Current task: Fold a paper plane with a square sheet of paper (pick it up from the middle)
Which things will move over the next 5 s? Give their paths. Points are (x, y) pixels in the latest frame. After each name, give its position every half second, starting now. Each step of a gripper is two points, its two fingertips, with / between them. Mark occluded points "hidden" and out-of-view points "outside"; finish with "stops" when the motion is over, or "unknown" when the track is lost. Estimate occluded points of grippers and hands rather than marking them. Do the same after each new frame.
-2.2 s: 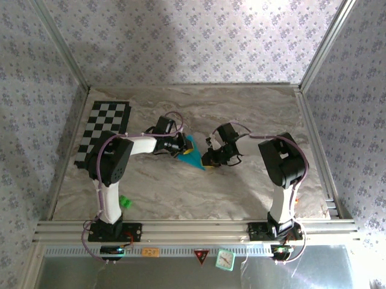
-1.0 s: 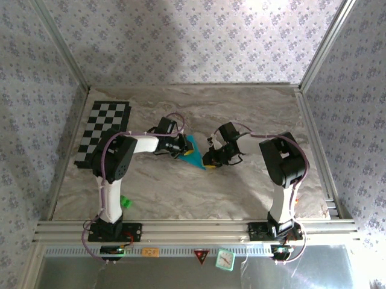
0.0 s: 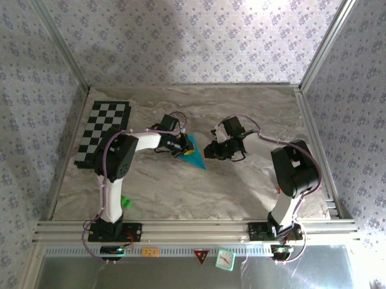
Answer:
robot's right gripper: (204, 157)/(208, 157) (196, 157)/(198, 157) (196, 159)/(197, 159) (197, 160)/(198, 160) (196, 161)/(197, 161) (197, 162)/(199, 162) (200, 164)/(201, 164) (210, 171)/(212, 171) (201, 159)/(202, 159) stops

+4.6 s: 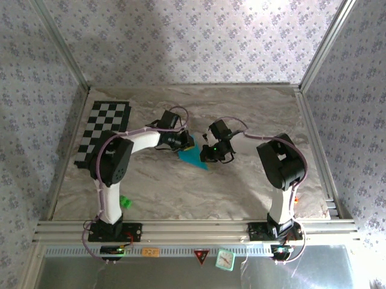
blue folded paper: (190, 151) (190, 151) (190, 151) (190, 151) (191, 149) (191, 148) (191, 149) (191, 143) (191, 132) (191, 126) (190, 121)
robot's left gripper: (193, 147)/(194, 146) (197, 154)/(198, 154) (195, 153)/(196, 153) (179, 141)/(180, 141) (167, 133)/(169, 132) (164, 141)/(171, 136) (166, 143)/(174, 137) (166, 143)/(174, 136) (175, 136)/(183, 127) (188, 131)/(193, 126) (192, 124)/(194, 121)
robot's right gripper: (202, 160)/(203, 160) (203, 160)/(203, 161) (203, 161)/(204, 161) (204, 162)/(204, 162) (203, 158)/(204, 158) (201, 141)/(206, 142) (198, 141)/(203, 142) (196, 141)/(197, 141) (197, 124)/(198, 124) (195, 118)/(195, 118) (197, 115)/(197, 115)

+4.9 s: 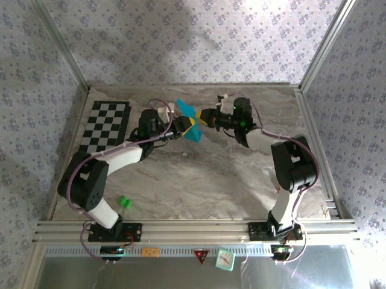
blue folded paper: (190, 121) (191, 119) (185, 121) (168, 128) (156, 134) (163, 138) (167, 141) (172, 144) (179, 145) stops
robot's left gripper: (192, 124)/(194, 121) (192, 124)/(193, 122) (190, 126)/(191, 125) (174, 124)/(176, 124) (162, 140)/(164, 140) (166, 146)/(168, 147) (168, 147)/(172, 150) (183, 142)/(191, 144) (170, 149)/(178, 147) (175, 147)/(182, 145) (172, 148)/(178, 146)
robot's right gripper: (196, 116)/(196, 116) (197, 115)/(198, 116) (211, 114)/(215, 120) (228, 122)/(235, 127) (241, 126)/(249, 131) (242, 128)/(251, 133) (242, 128)/(250, 133) (241, 127)/(249, 132) (237, 128)/(245, 133) (232, 131)/(240, 136) (229, 131)/(237, 136)

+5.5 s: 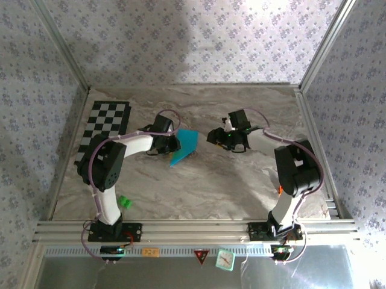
blue folded paper: (184, 145) (185, 145) (185, 145) (186, 145) (193, 142) (199, 140) (198, 139) (198, 139) (198, 138) (199, 137) (197, 140)
robot's left gripper: (175, 149)/(178, 148) (175, 149)/(179, 148) (175, 149)/(179, 148) (175, 149)/(179, 147) (177, 144)/(183, 143) (191, 149)/(200, 153) (190, 152)/(198, 159) (188, 148)/(195, 156) (190, 149)/(194, 154) (190, 148)/(192, 150) (187, 153)/(187, 153)
robot's right gripper: (208, 140)/(216, 144) (193, 149)/(198, 152) (190, 148)/(194, 151) (191, 147)/(192, 148) (198, 145)/(198, 146) (207, 145)/(207, 145) (204, 142)/(205, 142) (203, 143)/(203, 143) (203, 143)/(203, 143) (201, 140)/(204, 144) (213, 132)/(220, 140)

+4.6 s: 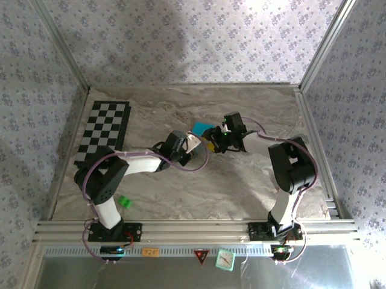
blue folded paper: (200, 137) (196, 141) (196, 142) (198, 143) stops
robot's left gripper: (190, 149)/(191, 150) (187, 152)/(187, 152) (189, 150)/(189, 150) (192, 150)/(192, 150) (193, 152)/(193, 152) (193, 153)/(193, 153) (190, 154)/(194, 152) (187, 154)/(194, 153) (187, 157)/(192, 157) stops
robot's right gripper: (202, 138)/(207, 145) (215, 132)/(221, 141) (208, 141)/(218, 148) (203, 144)/(214, 148) (199, 139)/(211, 143) stops

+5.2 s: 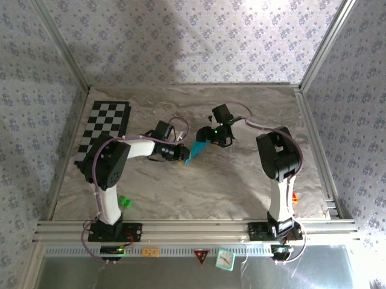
robot's left gripper: (187, 158)/(190, 157) (187, 158)/(190, 157) (187, 158)/(190, 157) (187, 158)/(190, 157) (187, 158)/(190, 157) (187, 158)/(190, 157) (187, 158)/(190, 158) (186, 158)/(191, 157) (186, 150)/(191, 149) (194, 153)/(195, 153) (194, 156)/(194, 156)
robot's right gripper: (199, 140)/(211, 142) (203, 137)/(211, 140) (192, 142)/(195, 143) (194, 142)/(197, 143) stops

